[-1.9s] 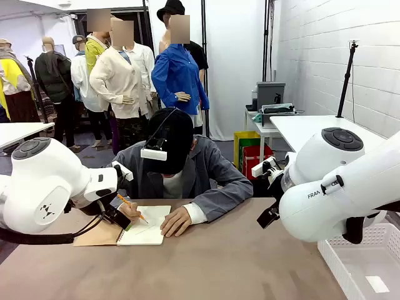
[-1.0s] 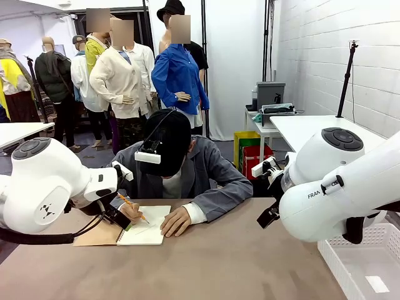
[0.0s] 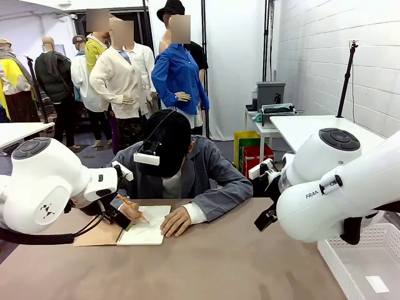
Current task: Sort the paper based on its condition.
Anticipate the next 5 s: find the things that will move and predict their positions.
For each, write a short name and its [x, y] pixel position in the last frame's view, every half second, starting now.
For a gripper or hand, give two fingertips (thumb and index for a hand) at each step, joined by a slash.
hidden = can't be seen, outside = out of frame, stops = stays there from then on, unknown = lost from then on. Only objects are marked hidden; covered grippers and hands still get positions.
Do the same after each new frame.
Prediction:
orange pencil: [133, 209] [133, 209] [132, 209] [132, 208] [132, 207] [132, 207] [132, 207] [131, 206] [116, 205] [106, 207] [99, 211]
hand on the left: [141, 213]/[140, 217] [141, 214]/[140, 218] [141, 214]/[139, 218] [141, 213]/[139, 218] [141, 211]/[139, 216] [141, 211]/[139, 216] [141, 211]/[139, 216] [141, 211]/[139, 216] [130, 208]/[128, 214] [116, 211]/[114, 218] [103, 216]/[100, 225]
hand on the right: [165, 217]/[161, 229] [165, 217]/[161, 229] [165, 217]/[161, 229] [165, 217]/[161, 229] [165, 217]/[161, 229] [165, 217]/[161, 229] [165, 217]/[161, 229] [165, 217]/[161, 229] [164, 215]/[161, 229] [162, 218]/[160, 231] [159, 223]/[158, 234]
robot's left gripper: [131, 231]/[112, 218] [133, 233]/[118, 223] [102, 209]/[93, 198] [85, 162]/[76, 150] [82, 154]/[70, 142] [83, 154]/[71, 142] [83, 154]/[71, 142] [82, 152]/[70, 140] [87, 146]/[75, 134] [90, 140]/[78, 128] [91, 142]/[78, 130]
robot's right gripper: [279, 217]/[258, 232] [264, 223]/[243, 237] [246, 197]/[226, 210] [238, 156]/[218, 170] [245, 131]/[223, 146] [246, 129]/[223, 143] [246, 131]/[223, 145] [249, 126]/[225, 140] [251, 124]/[227, 138] stops

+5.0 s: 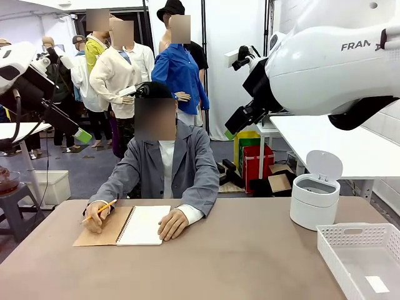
white notebook sheet: [144, 225] [145, 225] [145, 224] [146, 223] [149, 220] [152, 216] [158, 211] [176, 199] [193, 187] [231, 189] [230, 188]
orange pencil: [99, 211] [105, 214] [111, 217] [116, 218] [118, 210] [120, 203] [120, 197] [114, 200] [107, 204] [110, 206] [113, 208]
hand on the left: [103, 216]/[100, 225] [110, 219]/[106, 229] [117, 222]/[112, 232] [122, 223]/[117, 234] [124, 214]/[120, 226] [126, 206]/[123, 219] [126, 199]/[124, 214] [121, 201]/[116, 214] [116, 203]/[107, 214] [117, 209]/[114, 218] [120, 211]/[118, 222]
hand on the right: [159, 223]/[158, 234] [155, 226]/[155, 234] [151, 228]/[152, 235] [149, 229]/[152, 233] [157, 219]/[160, 224] [164, 210]/[168, 216] [173, 202]/[177, 208] [187, 198]/[189, 204] [201, 194]/[201, 199] [223, 192]/[212, 197] [223, 192]/[212, 197]

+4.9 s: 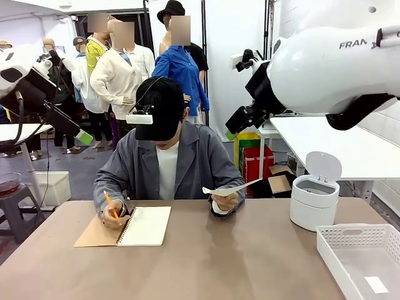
orange pencil: [112, 208] [114, 208] [117, 209] [130, 209] [138, 208] [142, 208] stops
hand on the left: [119, 211]/[118, 222] [120, 212]/[120, 221] [123, 212]/[124, 220] [136, 211]/[136, 219] [144, 211]/[144, 218] [148, 211]/[148, 218] stops
robot's right gripper: [254, 126]/[228, 137] [261, 144]/[234, 138] [266, 153]/[240, 144] [264, 157]/[238, 142] [264, 162]/[246, 136] [268, 184]/[247, 161] [259, 196]/[239, 171] [246, 199]/[228, 174] [244, 200]/[228, 177] [237, 195]/[230, 185] [234, 190]/[233, 190]

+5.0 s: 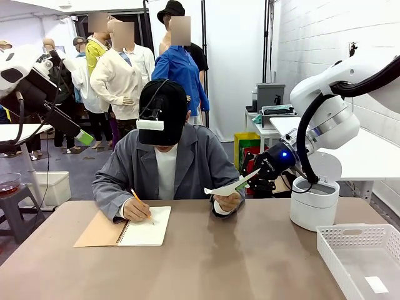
white notebook sheet: [232, 185] [232, 182] [258, 180] [285, 178] [318, 177] [348, 187] [358, 215] [357, 213] [356, 214] [358, 222] [361, 232]
hand on the right: [225, 193]/[214, 197] [224, 193]/[214, 197] [221, 193]/[212, 198] [219, 194]/[211, 199] [217, 195]/[210, 200] stops
robot's right gripper: [234, 190]/[233, 190] [233, 188]/[233, 187] [237, 178]/[237, 177] [274, 173]/[274, 173] [309, 165]/[309, 165] [345, 181]/[344, 181] [353, 210]/[353, 210] [353, 209]/[353, 209] [353, 209]/[352, 209] [354, 216]/[354, 216] [357, 226]/[357, 226]

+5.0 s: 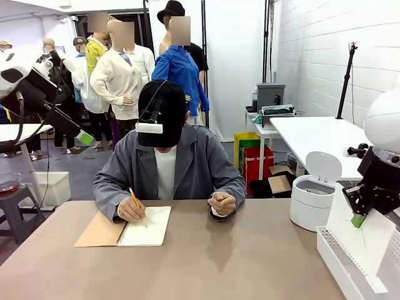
white notebook sheet: [361, 232] [358, 242] [357, 251] [360, 257] [363, 263] [368, 266] [369, 273] [369, 277] stops
orange pencil: [138, 208] [139, 207] [140, 206] [140, 204] [141, 202] [140, 201] [140, 203] [139, 204] [132, 202] [115, 211] [107, 219]
hand on the left: [144, 209]/[144, 217] [145, 209]/[146, 217] [146, 208]/[147, 216] [146, 206]/[148, 213] [147, 204]/[149, 210] [147, 203]/[149, 210] [147, 205]/[149, 211] [146, 206]/[148, 212] [139, 205]/[139, 211] [120, 212]/[118, 222] [111, 220]/[109, 231]
hand on the right: [216, 196]/[208, 201] [216, 196]/[208, 201] [216, 196]/[208, 201] [216, 196]/[208, 201] [216, 196]/[208, 201] [215, 196]/[208, 201] [215, 196]/[207, 201] [215, 196]/[207, 201] [212, 197]/[205, 202] [175, 216]/[171, 226] [152, 229]/[151, 239]
robot's right gripper: [357, 226]/[357, 226] [355, 240]/[354, 240] [350, 243]/[350, 243] [353, 246]/[349, 246] [367, 246]/[344, 242] [390, 253]/[351, 247] outside/[380, 246] outside/[384, 238] outside/[383, 238] [385, 201]/[355, 216] [323, 156]/[303, 176]

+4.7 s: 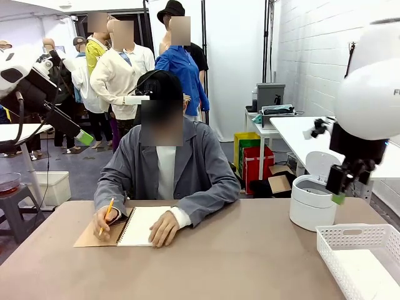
white notebook sheet: [144, 226] [145, 224] [146, 221] [149, 218] [152, 214] [159, 215] [162, 215] [144, 208] [132, 201] [156, 187] [213, 179]
orange pencil: [106, 217] [108, 220] [109, 222] [109, 223] [109, 223] [110, 221] [113, 217] [120, 208] [113, 208] [111, 203] [105, 209]
hand on the left: [110, 218]/[107, 229] [112, 221]/[110, 232] [114, 224]/[113, 235] [115, 226]/[115, 236] [115, 226]/[115, 236] [116, 223]/[116, 233] [118, 219]/[119, 229] [126, 209]/[131, 216] [119, 208]/[123, 211] [116, 204]/[112, 211] [110, 207]/[106, 214]
hand on the right: [151, 229]/[149, 241] [152, 229]/[153, 238] [154, 229]/[156, 234] [158, 226]/[161, 230] [164, 223]/[166, 227] [172, 223]/[174, 227] [178, 221]/[178, 226] [169, 204]/[165, 217] [153, 211]/[158, 214] [171, 201]/[171, 206] [203, 192]/[196, 197]
robot's right gripper: [359, 182]/[335, 200] [299, 141]/[280, 160] [257, 124]/[238, 136] [235, 121]/[217, 129] [227, 127]/[210, 135] stops

